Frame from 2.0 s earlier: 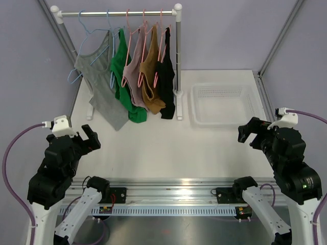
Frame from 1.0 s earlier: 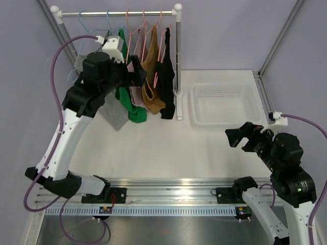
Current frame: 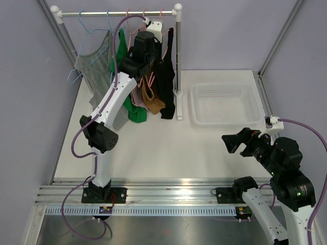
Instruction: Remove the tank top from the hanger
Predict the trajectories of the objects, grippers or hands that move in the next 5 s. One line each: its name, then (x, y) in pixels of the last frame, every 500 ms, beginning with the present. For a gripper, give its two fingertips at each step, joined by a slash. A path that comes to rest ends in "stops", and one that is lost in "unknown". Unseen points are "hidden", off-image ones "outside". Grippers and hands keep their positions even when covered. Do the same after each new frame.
black tank top: (165, 79) (165, 78) (160, 79) (156, 104) (150, 139) (150, 141) (150, 140) (153, 139) (158, 144) (176, 155) (186, 166)
brown tank top: (151, 78) (151, 78) (151, 77) (154, 73) (155, 81) (155, 83) (155, 84) (156, 86) (156, 86) stops
pink hanger: (160, 50) (159, 48) (151, 52) (144, 91) (141, 138) (142, 142) (136, 146) (133, 128) (136, 80) (131, 61) (142, 85)
robot's left gripper: (158, 51)/(160, 51) (160, 49)/(160, 49) (150, 50)/(150, 50) (141, 96)/(141, 96) (137, 142)/(137, 142) (137, 145)/(137, 146) (131, 148)/(131, 148) (129, 148)/(129, 148) (133, 97)/(133, 97) (134, 79)/(134, 79) (141, 93)/(141, 93)
robot's right gripper: (223, 136)/(240, 136) (223, 135)/(240, 136) (224, 135)/(241, 135) (219, 131)/(235, 129) (186, 120)/(195, 118) (162, 128)/(172, 124) (176, 117)/(176, 117) (183, 115)/(183, 115) (188, 138)/(188, 138) (199, 150)/(199, 150) (179, 160)/(189, 155)

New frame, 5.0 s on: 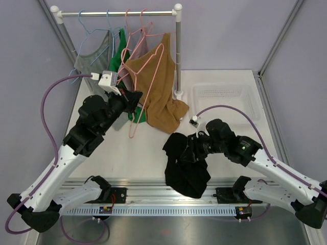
black tank top: (186, 166) (186, 166) (186, 166) (186, 166) (186, 166) (186, 166) (185, 167) (183, 141) (209, 102) (216, 103) (215, 106)
pink hanger: (142, 85) (151, 79) (155, 63) (159, 47) stops
robot's left gripper: (141, 92)/(141, 92) (150, 82)/(150, 82) (160, 50)/(160, 50) (159, 47)/(159, 47) (159, 54)/(163, 54) (134, 50)/(154, 50) (109, 104)/(128, 104) (99, 129)/(119, 129) (97, 129)/(117, 128) (95, 128)/(114, 125) (99, 95)/(120, 95)
robot's right gripper: (181, 158)/(186, 155) (183, 152)/(197, 146) (188, 152)/(202, 146) (190, 154)/(203, 148) (188, 154)/(202, 149) (180, 154)/(196, 149) (179, 163)/(191, 158) (182, 141)/(182, 141) (216, 81)/(217, 81) (211, 92)/(227, 92) (210, 91)/(229, 93)

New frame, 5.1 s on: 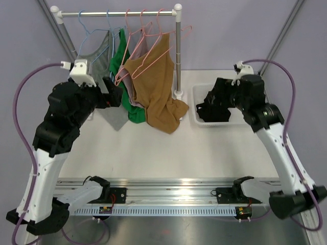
brown tank top: (157, 89) (157, 89) (157, 89) (158, 89) (159, 89) (158, 91) (150, 96) (142, 116) (140, 152) (144, 155) (145, 154)
pink hanger: (144, 48) (144, 48) (144, 48) (144, 48) (147, 49) (147, 49) (137, 55) (125, 84) (128, 137) (138, 144) (141, 146)
robot's left gripper: (101, 88)/(123, 88) (126, 57)/(145, 60) (127, 43)/(144, 47) (138, 48)/(142, 49) (144, 50)/(144, 50) (141, 45)/(141, 45) (133, 48)/(133, 48) (122, 81)/(122, 81) (120, 138)/(120, 138) (136, 145)/(136, 145) (137, 144)/(137, 144)
robot's right gripper: (209, 95)/(227, 96) (202, 124)/(215, 122) (204, 132)/(215, 129) (203, 133)/(214, 130) (203, 133)/(214, 130) (204, 133)/(215, 129) (205, 134)/(216, 130) (204, 135)/(216, 130) (192, 130)/(200, 126) (164, 134)/(177, 132) (166, 132)/(167, 132)

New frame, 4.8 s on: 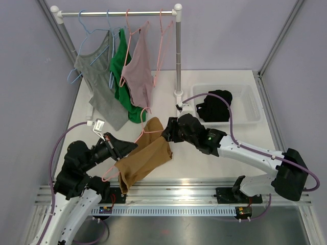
brown tank top: (145, 155) (147, 152) (150, 149) (160, 152) (176, 161) (180, 164) stops
pink hanger: (141, 145) (140, 147) (138, 127) (132, 86) (131, 83) (136, 81) (144, 60) (148, 39) (152, 50) stops
robot's left gripper: (137, 144)/(137, 144) (136, 145)/(136, 145) (135, 143)/(135, 143) (127, 105)/(127, 105) (119, 91)/(119, 91) (136, 90)/(136, 90) (145, 58)/(145, 58) (149, 41)/(149, 41) (144, 51)/(155, 48) (114, 58)/(133, 56) (92, 121)/(112, 119)
robot's right gripper: (163, 133)/(171, 133) (174, 131)/(174, 131) (188, 125)/(188, 125) (185, 133)/(185, 133) (184, 145)/(184, 145) (180, 153)/(194, 148) (186, 152)/(201, 147) (187, 153)/(201, 148) (183, 153)/(198, 148) (177, 156)/(194, 150) (172, 168)/(187, 161)

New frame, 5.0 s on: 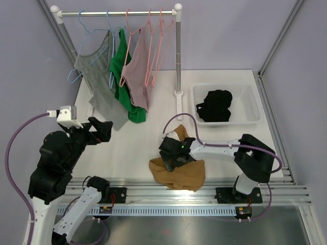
brown tank top: (179, 164) (176, 161) (202, 129) (229, 97) (226, 106) (227, 107) stops
mauve tank top: (139, 74) (139, 74) (139, 74) (139, 74) (139, 74) (139, 74) (139, 74) (140, 73) (140, 72) (140, 70) (134, 82)
pink hanger: (132, 49) (132, 49) (132, 49) (132, 49) (132, 49) (132, 49) (132, 49) (133, 49) (134, 49) (131, 43) (120, 58)
robot's left gripper: (92, 123)/(111, 121) (87, 137)/(107, 135) (82, 139)/(101, 135) (81, 139)/(101, 134) (81, 138)/(101, 134) (78, 102)/(101, 99) (109, 64)/(130, 64) (120, 46)/(135, 48) (131, 54)/(132, 54) (130, 44)/(130, 44) (119, 61)/(119, 61)
robot's right gripper: (171, 168)/(186, 160) (175, 154)/(175, 154) (205, 89)/(206, 89) (239, 73)/(239, 73) (225, 101)/(226, 101) (224, 88)/(243, 93) (206, 115)/(219, 115) (207, 135)/(216, 132) (207, 140)/(217, 137) stops

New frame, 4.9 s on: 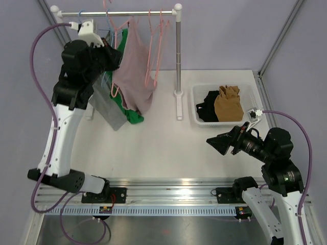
mauve tank top: (134, 73) (134, 117) (140, 143) (143, 148) (144, 147) (146, 147) (149, 145) (151, 143) (158, 144) (176, 154) (181, 158)
pink hanger: (121, 47) (114, 101) (128, 140) (139, 150) (140, 149) (140, 149) (142, 144) (145, 125) (142, 90) (120, 73) (114, 90)
robot's left gripper: (120, 52)/(121, 52) (110, 112)/(110, 112) (128, 152)/(128, 152) (138, 152)/(138, 152) (138, 152)/(138, 152) (137, 153)/(137, 153) (137, 152)/(137, 152) (138, 138)/(138, 138) (141, 110)/(141, 110) (124, 89)/(124, 90) (115, 103)/(115, 103)
robot's right gripper: (208, 139)/(217, 135) (207, 139)/(215, 134) (193, 131)/(198, 130) (161, 141)/(172, 139) (159, 132)/(165, 131) (168, 131)/(169, 130) (186, 121)/(186, 121) (182, 121)/(183, 121) (185, 130)/(185, 130) (191, 134)/(191, 134) (179, 149)/(180, 149)

